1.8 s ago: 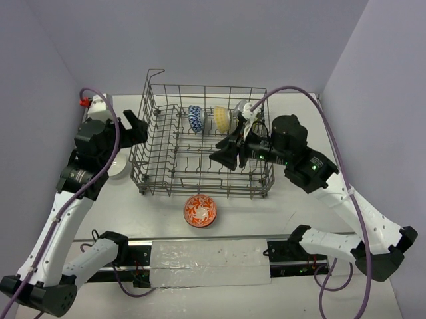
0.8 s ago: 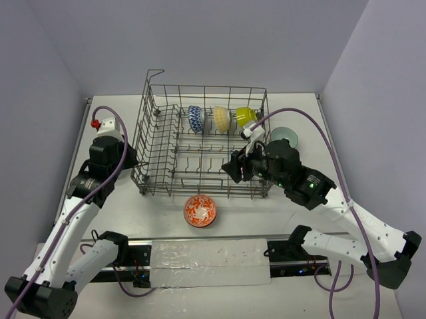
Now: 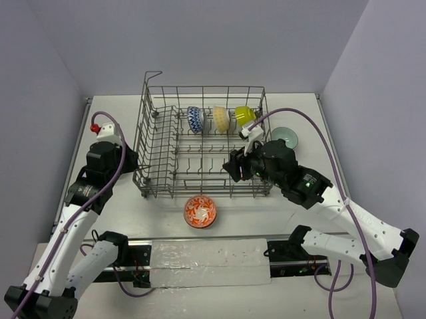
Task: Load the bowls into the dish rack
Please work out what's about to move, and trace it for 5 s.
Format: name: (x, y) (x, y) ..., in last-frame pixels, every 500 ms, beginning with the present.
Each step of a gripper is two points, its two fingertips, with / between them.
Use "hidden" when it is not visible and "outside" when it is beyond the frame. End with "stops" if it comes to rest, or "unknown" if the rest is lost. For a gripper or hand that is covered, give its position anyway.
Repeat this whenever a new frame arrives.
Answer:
robot's left gripper: (135, 154)/(137, 154) (129, 159)/(149, 155) (119, 158)/(142, 154) (103, 158)/(127, 147) (85, 162)/(107, 148) (85, 171)/(101, 156) (96, 171)/(103, 165) (99, 171)/(105, 165) (100, 165)/(108, 159) (92, 164)/(102, 156) (92, 171)/(101, 162)
robot's right gripper: (223, 165)/(234, 157) (222, 165)/(234, 156) (221, 163)/(233, 155) (211, 154)/(222, 144) (223, 159)/(236, 147) (226, 160)/(238, 148) (229, 159)/(242, 147) stops

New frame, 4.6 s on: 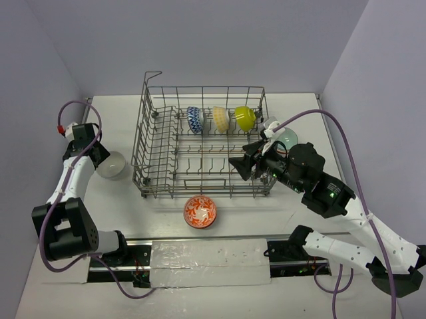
white bowl: (111, 165) (111, 165) (115, 161) (112, 158) (102, 147) (127, 128) (153, 109) (169, 110) (181, 118) (187, 122) hidden
robot's left gripper: (92, 164)/(102, 156) (93, 171)/(102, 162) (101, 170)/(103, 169) (102, 169)/(102, 169) (91, 158)/(91, 158) (72, 119)/(72, 119) (128, 101)/(128, 101) (169, 115)/(169, 115) (178, 119)/(178, 119) (178, 124)/(178, 124) (178, 124)/(178, 124)
robot's right gripper: (228, 158)/(242, 146) (229, 158)/(243, 145) (230, 157)/(244, 145) (229, 157)/(244, 145) (227, 159)/(241, 147) (223, 162)/(237, 150) (221, 157)/(234, 143) (218, 153)/(229, 131) (190, 152)/(196, 130) (192, 147)/(199, 125) (188, 150)/(193, 129)

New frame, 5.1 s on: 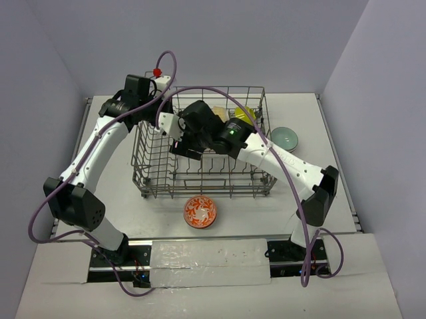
robot's left gripper: (178, 124)/(178, 124) (178, 124)/(178, 124) (176, 122)/(176, 122) (176, 124)/(176, 124) (174, 124)/(174, 124) (171, 123)/(171, 123) (170, 121)/(172, 121) (169, 121)/(172, 121) (157, 115)/(159, 114) (123, 101)/(127, 100) (108, 100)/(113, 98)
robot's right gripper: (187, 150)/(193, 129) (187, 149)/(192, 130) (188, 146)/(191, 135) (187, 148)/(188, 142) (183, 150)/(184, 146) (180, 148)/(181, 145) (177, 148)/(177, 146) (179, 150)/(179, 148) (181, 152)/(181, 151) (182, 146)/(183, 145) (165, 128)/(166, 127)

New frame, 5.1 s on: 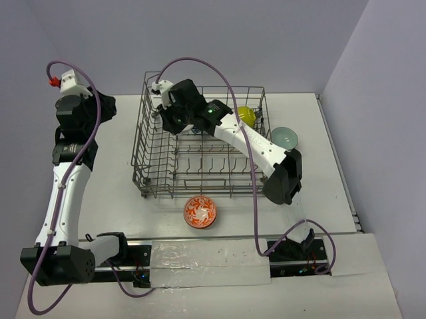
white bowl: (180, 119) (174, 117) (167, 116) (161, 115) (158, 118) (156, 121) (156, 121) (156, 126) (156, 132) (157, 137) (157, 142)
robot's right gripper: (163, 128)/(165, 127) (154, 126)/(155, 126) (153, 115)/(154, 115) (149, 112)/(150, 112) (150, 118)/(151, 118) (145, 117)/(146, 117) (146, 117)/(147, 117) (147, 119)/(148, 119) (147, 129)/(148, 129) (149, 132)/(149, 132) (150, 136)/(151, 137)

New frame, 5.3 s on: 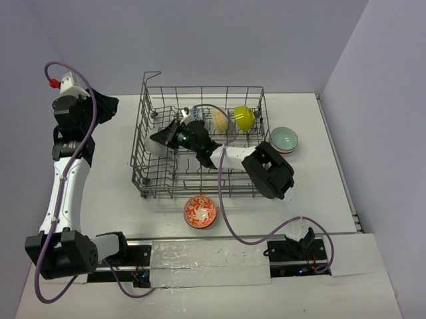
robot's left gripper: (112, 101)/(116, 99) (113, 101)/(117, 99) (115, 101)/(119, 99) (116, 101)/(120, 99) (117, 102)/(121, 100) (131, 110)/(136, 108) (138, 113)/(142, 112) stops
robot's right gripper: (152, 137)/(152, 137) (158, 135)/(161, 137) (166, 135)/(171, 137) (173, 139)/(180, 141) (177, 138)/(183, 138) (178, 143)/(183, 142) (177, 147)/(182, 146) (171, 146)/(175, 145) (162, 156)/(164, 156) (156, 157)/(156, 157) (154, 153)/(154, 153)

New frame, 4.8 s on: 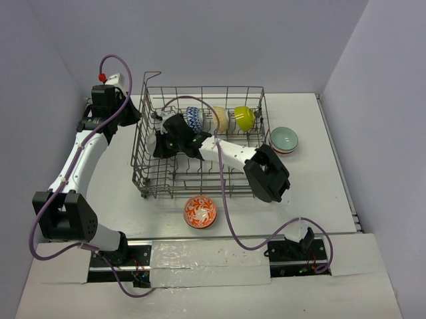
white bowl: (159, 143) (160, 139) (159, 137) (159, 133) (160, 130) (160, 126) (161, 123) stops
robot's right gripper: (154, 155)/(154, 155) (154, 150)/(154, 150) (160, 147)/(160, 147) (162, 143)/(162, 143) (164, 135)/(164, 135) (167, 134)/(167, 134) (167, 132)/(167, 132) (167, 132)/(167, 132) (169, 129)/(169, 129) (174, 138)/(174, 138) (173, 128)/(173, 128)

